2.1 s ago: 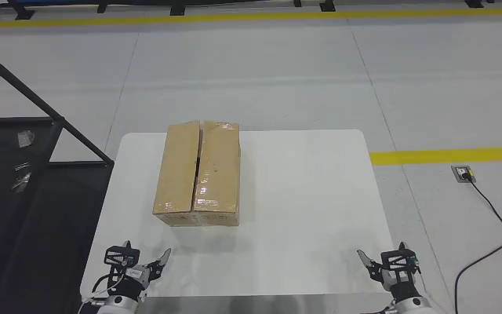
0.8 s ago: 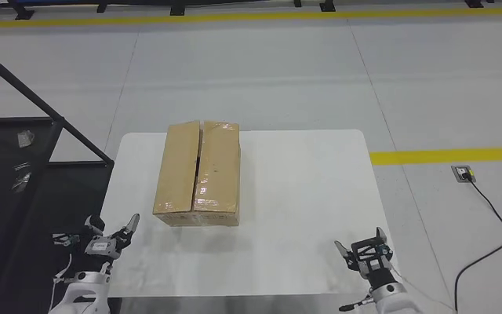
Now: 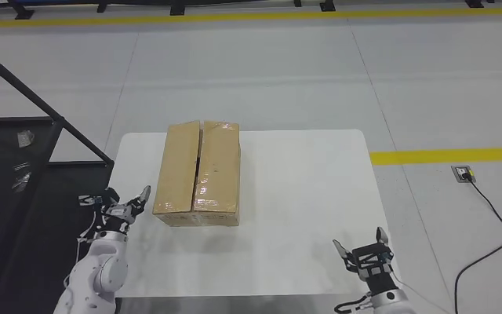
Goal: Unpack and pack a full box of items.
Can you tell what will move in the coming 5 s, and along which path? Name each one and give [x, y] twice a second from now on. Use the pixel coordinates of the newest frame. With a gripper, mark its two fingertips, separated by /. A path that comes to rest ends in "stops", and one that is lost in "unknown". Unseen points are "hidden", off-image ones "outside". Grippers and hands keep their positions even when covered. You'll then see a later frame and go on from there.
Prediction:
brown cardboard box: [199, 175] [207, 175] [225, 175] [225, 175] [226, 175] [230, 176] [230, 176] [231, 176] stops
robot's left gripper: [108, 191]/[152, 187] [132, 173]/[173, 175] [152, 172]/[192, 179] [136, 193]/[176, 194] [158, 199]/[196, 205] [162, 201]/[200, 209] [172, 200]/[210, 211] [181, 203]/[219, 218] [165, 201]/[203, 212] [150, 201]/[188, 207] [141, 201]/[180, 205]
robot's right gripper: [330, 243]/[381, 229] [333, 245]/[384, 232] [328, 250]/[376, 232] [318, 257]/[362, 231] [287, 243]/[316, 213] [281, 242]/[306, 213] [270, 239]/[296, 208] [257, 215]/[271, 186] [256, 205]/[269, 176] [251, 198]/[263, 174] [253, 186]/[253, 186]

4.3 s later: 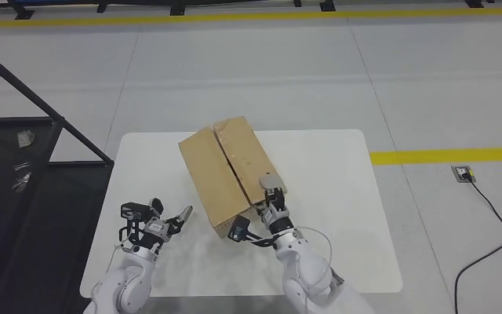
brown cardboard box: [232, 177] [232, 179] [232, 181] [231, 184] [230, 189] [230, 193] [235, 192] stops
robot's left gripper: [155, 200]/[193, 208] [144, 200]/[183, 205] [143, 203]/[181, 209] [158, 209]/[195, 224] [165, 215]/[201, 235] [176, 217]/[211, 241] [196, 217]/[229, 246] [188, 217]/[222, 245] [148, 206]/[187, 220] [146, 206]/[185, 218] [138, 205]/[179, 215]
robot's right gripper: [253, 202]/[268, 173] [254, 186]/[255, 183] [249, 191]/[249, 191] [244, 204]/[244, 203] [242, 214]/[244, 209] [241, 243]/[260, 210] [251, 247]/[277, 213] [249, 247]/[281, 210] [219, 279]/[253, 231] [218, 266]/[256, 225] [221, 255]/[259, 224]

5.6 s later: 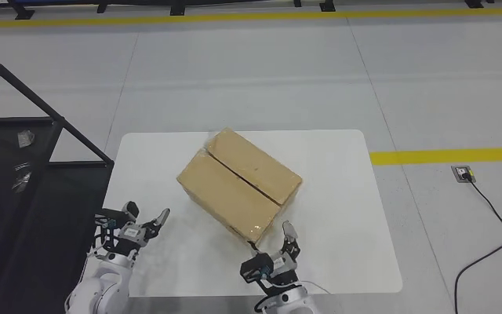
robot's left gripper: [129, 204]/[170, 211] [120, 204]/[163, 207] [112, 204]/[154, 201] [111, 203]/[152, 197] [110, 200]/[150, 194] [116, 197]/[156, 193] [141, 187]/[183, 191] [159, 187]/[199, 196] [165, 198]/[204, 212] [133, 189]/[174, 190] [138, 183]/[180, 185]
robot's right gripper: [245, 244]/[289, 221] [262, 237]/[310, 219] [263, 245]/[309, 221] [254, 246]/[295, 219] [264, 233]/[306, 212] [277, 223]/[320, 210] [280, 238]/[319, 215] [286, 243]/[324, 220] [284, 242]/[322, 217] [287, 246]/[325, 222] [287, 246]/[325, 222]

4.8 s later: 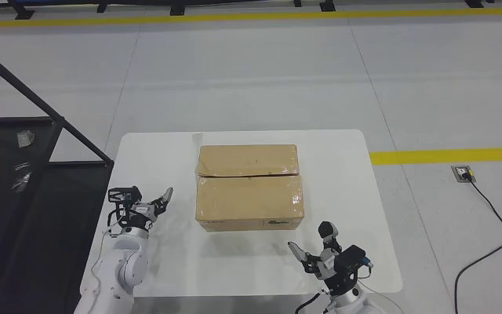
robot's left gripper: [132, 189]/[174, 189] [159, 172]/[198, 179] [161, 161]/[201, 165] [136, 171]/[178, 167] [141, 190]/[183, 189] [142, 192]/[184, 193] [125, 196]/[166, 198] [131, 202]/[159, 210] [137, 201]/[155, 203] [142, 204]/[156, 205] [145, 203]/[158, 204]
robot's right gripper: [287, 246]/[325, 222] [287, 246]/[325, 222] [287, 246]/[325, 222] [287, 246]/[325, 222] [287, 246]/[325, 222] [287, 246]/[325, 222] [309, 209]/[324, 191] [308, 170]/[315, 171] [304, 164]/[310, 171] [303, 167]/[303, 171] [303, 178]/[296, 177]

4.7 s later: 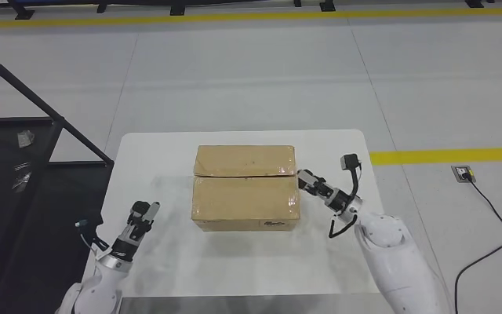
robot's left gripper: [144, 204]/[158, 204] [146, 202]/[158, 203] [172, 217]/[187, 234] [177, 223]/[196, 242] [176, 222]/[195, 241] [177, 224]/[196, 244] [176, 225]/[196, 246] [172, 226]/[191, 246] [173, 229]/[192, 249] [176, 229]/[195, 250] [157, 219]/[174, 237]
robot's right gripper: [299, 172]/[299, 175] [313, 191]/[296, 185] [295, 244]/[289, 229] [284, 218]/[273, 217] [268, 189]/[266, 201] [278, 163]/[276, 188] [289, 136]/[281, 164] [279, 108]/[275, 137] [279, 98]/[281, 129] [277, 101]/[278, 132] [226, 145]/[242, 168]

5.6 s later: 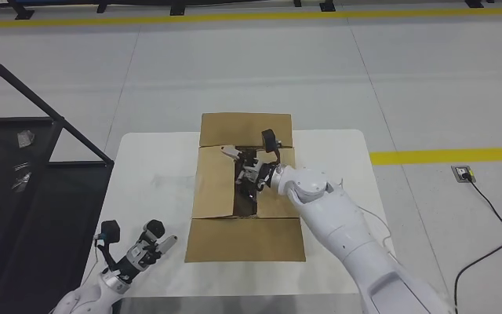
robot's left gripper: [158, 222]/[175, 240] [162, 214]/[188, 232] [150, 212]/[178, 220] [126, 212]/[148, 217] [120, 213]/[144, 213] [121, 202]/[157, 200] [136, 182]/[176, 187] [124, 182]/[166, 182] [123, 185]/[165, 186] [123, 176]/[165, 175] [110, 179]/[154, 175]
robot's right gripper: [223, 147]/[232, 173] [210, 139]/[216, 166] [200, 142]/[208, 166] [190, 140]/[196, 165] [179, 143]/[189, 165] [179, 147]/[188, 169] [183, 147]/[192, 169] stops

